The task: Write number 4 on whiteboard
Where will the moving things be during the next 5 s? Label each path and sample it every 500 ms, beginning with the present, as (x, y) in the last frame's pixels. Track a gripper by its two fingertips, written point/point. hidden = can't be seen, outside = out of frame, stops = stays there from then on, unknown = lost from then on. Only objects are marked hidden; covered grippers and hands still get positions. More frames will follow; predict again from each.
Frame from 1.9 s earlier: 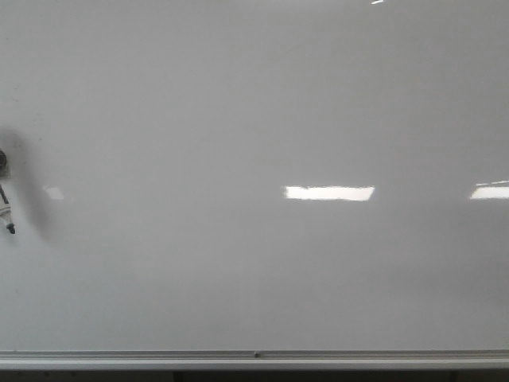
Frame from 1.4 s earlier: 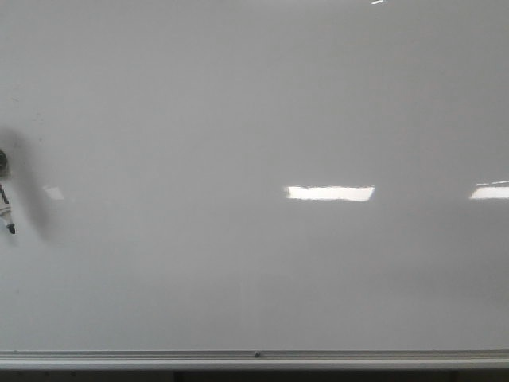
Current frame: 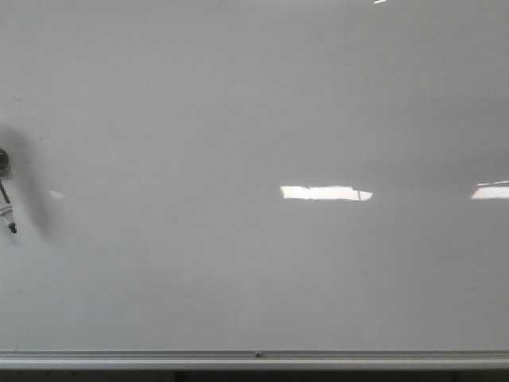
whiteboard marker wrapped with tape: (2, 183) (2, 183) (2, 183) (2, 183) (3, 181) (5, 176) (60, 159) (142, 161) (171, 168) stops
robot's left gripper: outside outside outside outside/(12, 169) outside/(29, 180) outside/(11, 194) (33, 186)/(42, 189) (128, 203)/(124, 208) (141, 215)/(135, 221) stops
robot's right gripper: outside outside outside outside outside outside outside outside outside/(492, 13) (292, 39)/(306, 73) (221, 110)/(242, 128)

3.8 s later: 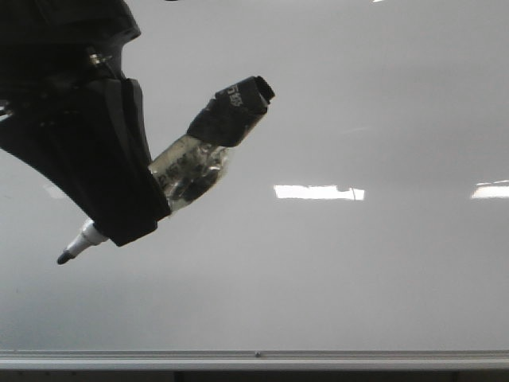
whiteboard marker wrapped with tape: (171, 168) (171, 168) (172, 168) (171, 165) (203, 165) (313, 143) (461, 72) (474, 23) (454, 36) (421, 70) (473, 85)
robot's left gripper: (140, 215)/(134, 220) (141, 215)/(135, 221) (142, 214)/(136, 220) (144, 213)/(138, 219) (150, 199)/(140, 208) (182, 171)/(164, 195) (176, 180)/(175, 182) stops
robot's right gripper: outside (363, 13)/(371, 53) (233, 85)/(256, 110) (228, 116)/(237, 124) (228, 110)/(238, 118) (401, 137)/(410, 141) outside outside (483, 14)/(500, 18) (434, 60)/(449, 64) (507, 46)/outside

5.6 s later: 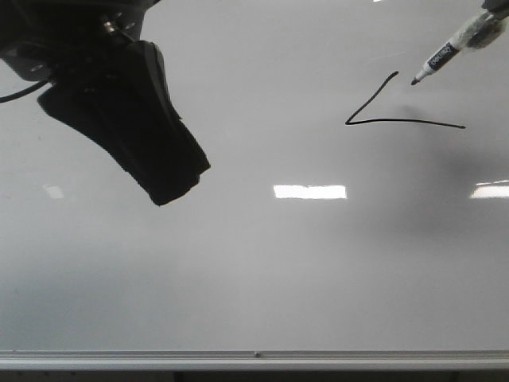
whiteboard marker wrapped with tape: (468, 34) (469, 36) (453, 117) (449, 97) (341, 79) (318, 59) (292, 40) (93, 68) hidden hidden hidden
robot's left gripper: (177, 180)/(177, 180) (177, 180)/(177, 180) (177, 180)/(177, 180) (181, 178)/(180, 178) (237, 122)/(247, 134) (249, 120)/(253, 124) (253, 116)/(255, 117) (66, 115)/(74, 116) outside outside outside
robot's right gripper: outside (497, 3)/outside (474, 87)/(491, 90) (477, 58)/(492, 63) (384, 13)/(392, 28) outside outside outside outside outside outside

